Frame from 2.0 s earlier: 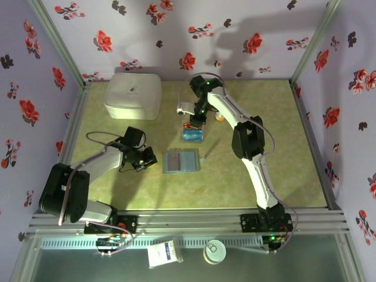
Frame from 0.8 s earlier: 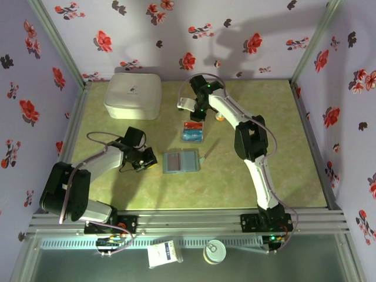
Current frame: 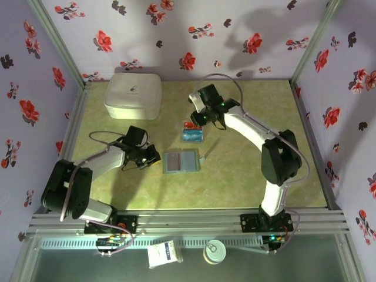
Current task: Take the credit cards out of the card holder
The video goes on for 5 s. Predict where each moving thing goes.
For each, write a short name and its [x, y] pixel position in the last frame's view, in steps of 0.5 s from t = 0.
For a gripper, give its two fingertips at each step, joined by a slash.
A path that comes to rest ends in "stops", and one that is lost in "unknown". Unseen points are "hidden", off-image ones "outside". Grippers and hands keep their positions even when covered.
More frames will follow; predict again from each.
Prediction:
robot's left gripper: [159, 159]/[159, 159] [164, 163]/[164, 163] [163, 163]/[163, 163] [163, 164]/[163, 164] [163, 164]/[163, 164] [163, 163]/[163, 163] [164, 160]/[165, 159] [167, 162]/[171, 159] [170, 160]/[172, 158] [172, 158]/[174, 157] [180, 154]/[181, 153]
robot's right gripper: [192, 119]/[196, 117] [184, 148]/[187, 148] [172, 155]/[176, 156] [171, 159]/[174, 160] [174, 160]/[176, 161] [176, 161]/[178, 162] [177, 161]/[179, 161] [177, 160]/[179, 161] [178, 160]/[179, 161] [177, 159]/[180, 160] [191, 149]/[194, 150]

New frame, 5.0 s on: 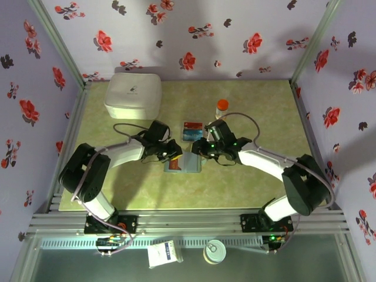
robot's left gripper: [180, 154]/[182, 153] [190, 154]/[193, 152] [190, 155]/[195, 152] [173, 158]/[176, 156] [169, 161]/[173, 160] [169, 162]/[172, 160] [167, 160]/[169, 159] stops
robot's right gripper: [191, 149]/[194, 150] [199, 152]/[203, 154] [200, 154]/[204, 155] [191, 158]/[194, 159] [180, 158]/[183, 159] [182, 162]/[185, 163] [182, 160]/[186, 161] [177, 158]/[180, 159] stops

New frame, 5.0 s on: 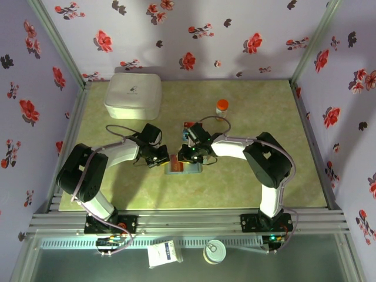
red credit card: [177, 163] [177, 163] [177, 163] [177, 163] [177, 163] [177, 163] [177, 163] [177, 162] [182, 161] [185, 161] [186, 161]
robot's right gripper: [177, 160]/[180, 161] [178, 157]/[181, 158] [178, 157]/[181, 158] [178, 160]/[182, 161] [178, 161]/[182, 161] [178, 160]/[181, 161] [178, 159]/[181, 160] [179, 160]/[180, 160] [183, 158]/[184, 158] [189, 159]/[189, 159] [187, 157]/[187, 157]

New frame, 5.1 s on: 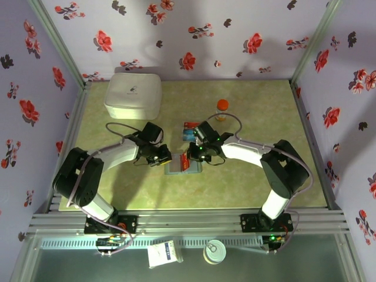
red credit card: [186, 161] [184, 161] [185, 161] [187, 158] [191, 151] [197, 140] [195, 129] [193, 124] stops
robot's left gripper: [168, 159]/[170, 159] [165, 164]/[165, 164] [165, 164]/[165, 164] [165, 164]/[165, 164] [166, 164]/[166, 164] [165, 163]/[165, 163] [160, 160]/[161, 160] [154, 163]/[155, 162] [153, 162]/[154, 162] [154, 162]/[154, 162] [157, 162]/[158, 161]
robot's right gripper: [186, 157]/[187, 157] [185, 157]/[186, 157] [184, 159]/[186, 160] [186, 159]/[187, 159] [191, 151]/[191, 151] [199, 139]/[199, 139] [197, 127]/[197, 127] [194, 118]/[194, 118] [194, 121]/[194, 119] [196, 119]/[196, 117] [195, 123]/[197, 122]

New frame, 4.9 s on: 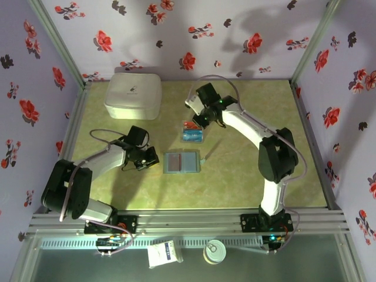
robot's left gripper: [156, 161]/[157, 161] [164, 163]/[164, 163] [165, 164]/[165, 164] [164, 163]/[164, 163] [164, 164]/[164, 164] [164, 164]/[164, 164] [164, 164]/[164, 164] [164, 164]/[164, 164] [164, 160]/[165, 160] [169, 159]/[174, 156] [171, 159]/[175, 156]
robot's right gripper: [195, 121]/[198, 118] [190, 137]/[191, 137] [185, 150]/[188, 150] [176, 155]/[179, 155] [172, 159]/[175, 160] [172, 161]/[175, 162] [175, 161]/[178, 162] [177, 161]/[180, 162] stops

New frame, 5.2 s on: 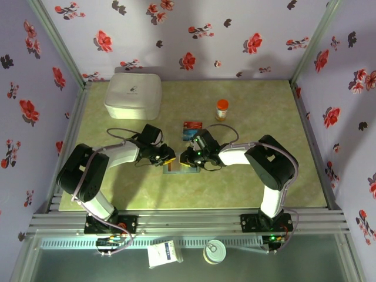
robot's left gripper: [172, 159]/[174, 157] [170, 160]/[175, 157] [171, 160]/[174, 158] [173, 157]/[176, 155] [183, 156]/[184, 155] [190, 155]/[195, 153] [188, 156]/[193, 154] [171, 160]/[175, 158] [165, 162]/[166, 162] stops
robot's right gripper: [179, 161]/[180, 162] [180, 161]/[181, 162] [180, 161]/[181, 162] [181, 153]/[183, 155] [191, 150]/[193, 151] [195, 149]/[197, 150] [195, 152]/[198, 153] [189, 157]/[192, 158] [183, 157]/[186, 158] [177, 160]/[180, 160] [175, 160]/[178, 161]

